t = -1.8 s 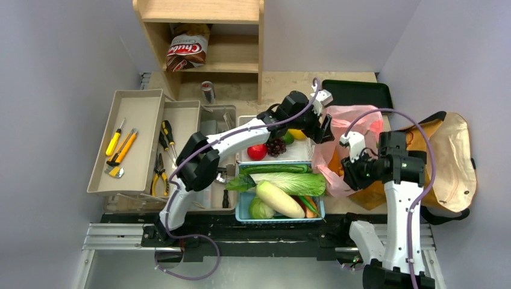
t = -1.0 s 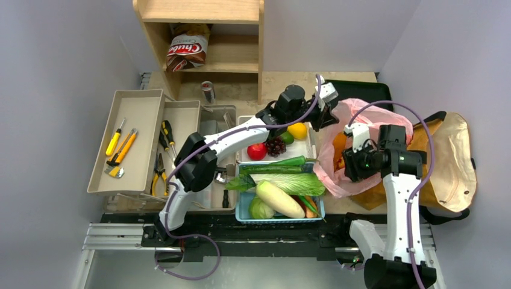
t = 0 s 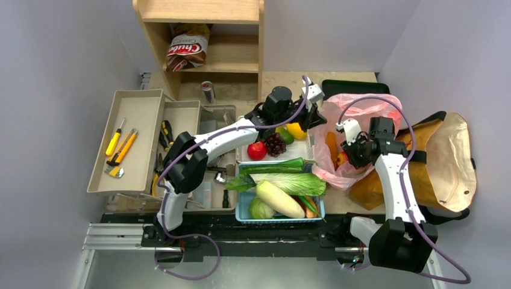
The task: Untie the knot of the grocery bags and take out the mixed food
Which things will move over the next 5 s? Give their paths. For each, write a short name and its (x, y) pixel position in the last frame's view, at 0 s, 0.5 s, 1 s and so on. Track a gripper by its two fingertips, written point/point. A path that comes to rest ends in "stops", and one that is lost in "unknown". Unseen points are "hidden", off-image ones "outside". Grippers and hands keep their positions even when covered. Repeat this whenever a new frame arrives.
pink plastic bag: (354, 141) (354, 137) (353, 135) (352, 131) (351, 130) (351, 129) (351, 129) (351, 129) (351, 129) (347, 128) (346, 127)
red and yellow apple: (343, 160) (343, 158) hidden (342, 144) (339, 136) (339, 120) (306, 123) (288, 140) (293, 146) (296, 149) (296, 149)
robot's left gripper: (327, 121)/(327, 121) (325, 121)/(325, 121) (324, 119)/(324, 119) (324, 120)/(324, 120) (323, 122)/(323, 122) (315, 110)/(323, 120) (275, 87)/(285, 97) (266, 98)/(277, 105) (268, 99)/(278, 106) (272, 98)/(281, 105) (273, 97)/(282, 104)
robot's right gripper: (350, 161)/(353, 159) (345, 162)/(353, 155) (345, 169)/(356, 159) (344, 158)/(354, 150) (339, 150)/(349, 141) (338, 131)/(349, 122) (305, 135)/(313, 124) (290, 148)/(299, 132) (324, 126)/(331, 121) (336, 147)/(339, 146) (328, 149)/(333, 148)

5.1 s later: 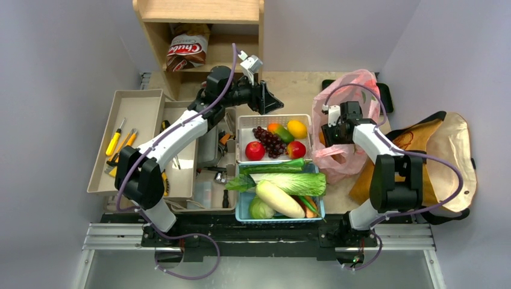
pink plastic bag: (346, 127) (346, 128) (342, 128) (338, 132) (343, 142) (337, 145) stops
baguette: (330, 144) (330, 144) (331, 140) (334, 135) (338, 103) (340, 76) (334, 68) (320, 71) (293, 79) (286, 89) (286, 100)
robot's left gripper: (274, 97)/(282, 104) (275, 95)/(283, 102) (282, 91)/(291, 99) (315, 87)/(325, 97) (305, 120)/(308, 122) (306, 125)/(307, 127) (294, 74)/(300, 91) (315, 82)/(320, 95) (296, 90)/(296, 91) (265, 84)/(265, 85) (276, 83)/(276, 84)
robot's right gripper: (327, 150)/(332, 148) (327, 151)/(327, 151) (335, 140)/(335, 140) (339, 134)/(339, 134) (345, 103)/(345, 103) (349, 71)/(349, 71) (341, 62)/(341, 62) (330, 66)/(330, 66) (318, 84)/(335, 70) (323, 115)/(342, 102) (304, 115)/(320, 105)

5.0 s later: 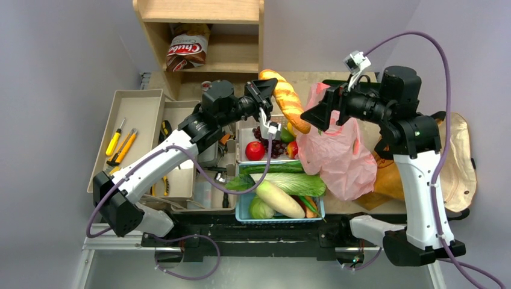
pink plastic bag: (335, 144) (335, 144) (335, 144) (333, 142) (331, 142) (329, 141) (327, 140) (328, 140) (331, 141) (332, 140) (329, 121)
baguette: (286, 101) (289, 95) (302, 78) (357, 62) (372, 72) (362, 92) (366, 97) (365, 99) (361, 101) (361, 101) hidden
robot's left gripper: (276, 83)/(276, 84) (279, 78)/(278, 79) (276, 62)/(278, 87) (276, 79)/(282, 109) (275, 82)/(281, 111) (270, 81)/(276, 110) (270, 79)/(276, 108) (268, 81)/(274, 110) (270, 81)/(278, 109) (275, 87)/(283, 114) (275, 87)/(284, 114)
robot's right gripper: (303, 115)/(318, 104) (295, 117)/(305, 110) (310, 95)/(311, 95) (363, 59)/(366, 59) (372, 77)/(376, 78) (355, 92)/(358, 93) (356, 95)/(358, 97) (354, 82)/(367, 97) (347, 59)/(368, 69) (328, 116)/(350, 111) (345, 80)/(345, 80)

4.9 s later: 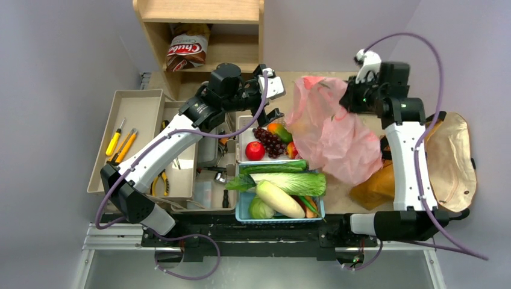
pink plastic bag: (331, 130) (313, 56) (314, 73) (320, 88) (327, 97) (333, 111) (335, 117) (335, 120) (336, 121) (343, 112) (347, 110)
long green pepper: (287, 165) (270, 144) (279, 150) (284, 157) (289, 160) (291, 164) (293, 165) (292, 163) (290, 159) (287, 155) (279, 150)
dark green cucumber: (271, 170) (271, 170) (271, 170) (271, 170) (271, 170) (271, 170) (271, 170) (270, 168) (268, 166) (266, 163) (264, 159)
robot's left gripper: (275, 87)/(284, 114) (275, 88)/(283, 115) (270, 106)/(278, 126) (278, 131)/(282, 151) (296, 154)/(298, 168) (296, 151)/(298, 160) (304, 158)/(306, 171) (305, 156)/(306, 160) (304, 152)/(305, 154) (297, 146)/(298, 149) (290, 137)/(291, 139)
robot's right gripper: (341, 101)/(341, 101) (331, 10)/(331, 10) (327, 31)/(327, 31) (336, 41)/(336, 41) (343, 54)/(343, 54) (348, 72)/(348, 72) (350, 78)/(350, 78) (351, 72)/(351, 72) (350, 90)/(350, 90) (373, 83)/(373, 83) (388, 78)/(388, 78)

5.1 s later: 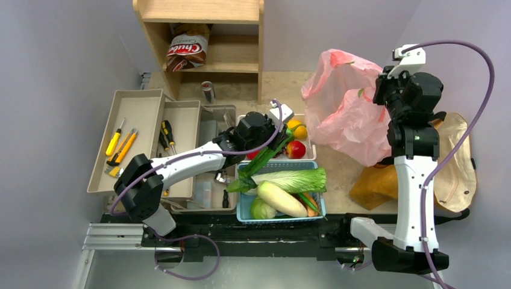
pink plastic bag: (347, 109) (343, 108) (349, 74) (322, 71) (307, 78) (306, 83) stops
mustard tote bag: (417, 165) (417, 165) (417, 165) (417, 165) (417, 165) (417, 165) (417, 165) (417, 165) (407, 163) (387, 160) (381, 157)
long green pepper: (276, 149) (277, 157) (283, 162) stops
robot's left gripper: (285, 133)/(287, 135) (289, 147)/(290, 150) (291, 153)/(295, 170) (279, 130)/(286, 147) (270, 123)/(279, 140) (274, 117)/(282, 133) (281, 119)/(289, 136) (288, 122)/(295, 140) (292, 107)/(300, 122) (301, 101)/(311, 110) (323, 109)/(334, 121)
robot's right gripper: (377, 80)/(377, 80) (380, 71)/(380, 71) (379, 38)/(379, 38) (344, 14)/(344, 14) (291, 81)/(300, 83) (321, 62)/(345, 57) (385, 119)/(421, 118) (404, 152)/(440, 157) (389, 127)/(389, 127) (331, 113)/(340, 112) (326, 110)/(339, 107)

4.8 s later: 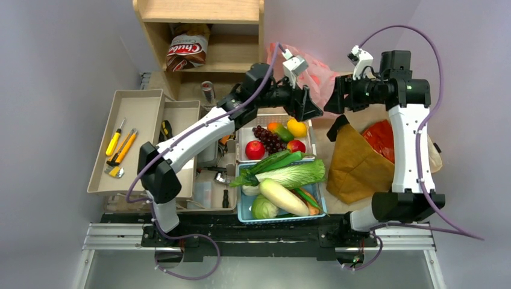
mustard tote bag: (380, 157) (382, 157) (380, 157) (370, 156) (372, 154) (367, 154) (363, 161) (362, 168) (361, 174) (360, 170) (360, 167)
red snack packet: (381, 144) (383, 146) (383, 146) (376, 143) (375, 143) (364, 152) (359, 156) (354, 161) (350, 165) (346, 157) (343, 149)
robot's left gripper: (312, 101)/(322, 112) (335, 110)/(346, 122) (355, 106)/(370, 118) (331, 122)/(336, 127) (332, 126)/(337, 132) (343, 142)/(345, 150) (345, 137)/(345, 154) (368, 169)/(365, 187) (328, 141)/(338, 155) (343, 154)/(347, 156) (348, 134)/(348, 134)
robot's right gripper: (325, 109)/(339, 105) (346, 90)/(362, 88) (399, 119)/(429, 121) (415, 161)/(450, 166) (418, 157)/(418, 157) (399, 121)/(399, 121) (380, 133)/(380, 133) (359, 132)/(359, 132) (369, 145)/(369, 145) (369, 142)/(369, 142) (369, 139)/(369, 139)

